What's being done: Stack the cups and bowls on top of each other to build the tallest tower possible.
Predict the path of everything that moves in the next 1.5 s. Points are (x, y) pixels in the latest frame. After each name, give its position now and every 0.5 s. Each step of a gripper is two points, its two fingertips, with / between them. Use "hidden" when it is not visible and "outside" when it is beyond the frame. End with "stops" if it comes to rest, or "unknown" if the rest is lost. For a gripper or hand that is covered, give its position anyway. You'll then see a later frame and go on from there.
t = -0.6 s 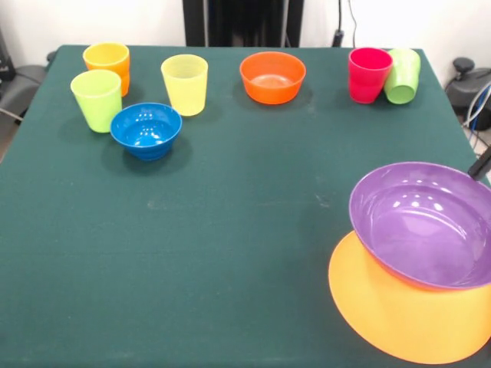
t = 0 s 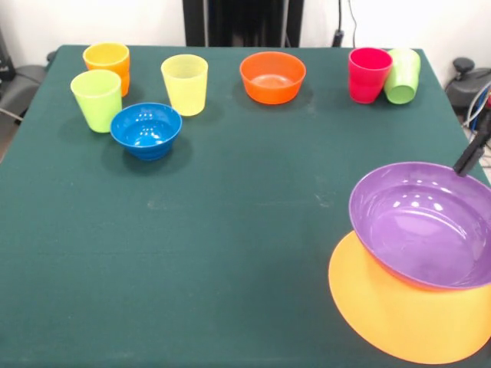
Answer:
robot gripper: (459, 172)/(489, 185) (425, 178)/(471, 189) (402, 178)/(452, 185) (378, 173)/(434, 177)

